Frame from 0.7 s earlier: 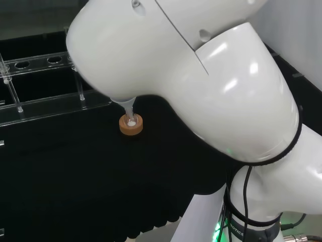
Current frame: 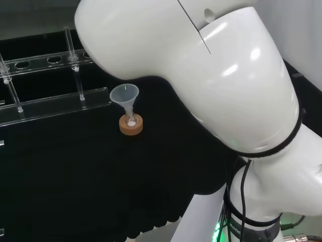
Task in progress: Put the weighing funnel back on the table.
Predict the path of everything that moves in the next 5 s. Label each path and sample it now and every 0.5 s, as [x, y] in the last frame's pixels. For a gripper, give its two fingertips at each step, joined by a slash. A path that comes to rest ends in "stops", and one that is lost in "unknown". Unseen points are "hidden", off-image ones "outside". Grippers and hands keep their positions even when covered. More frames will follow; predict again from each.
robot gripper: outside outside outside outside [147, 24]/[169, 15] [144, 32]/[166, 23] [141, 42]/[165, 32] [141, 48]/[164, 38] [141, 49]/[164, 40] stops

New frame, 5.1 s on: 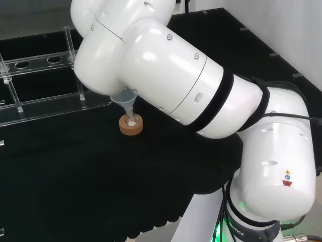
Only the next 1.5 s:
robot gripper: [142, 51]/[165, 42] [145, 54]/[168, 45] [150, 59]/[173, 50] [157, 66]/[180, 56]

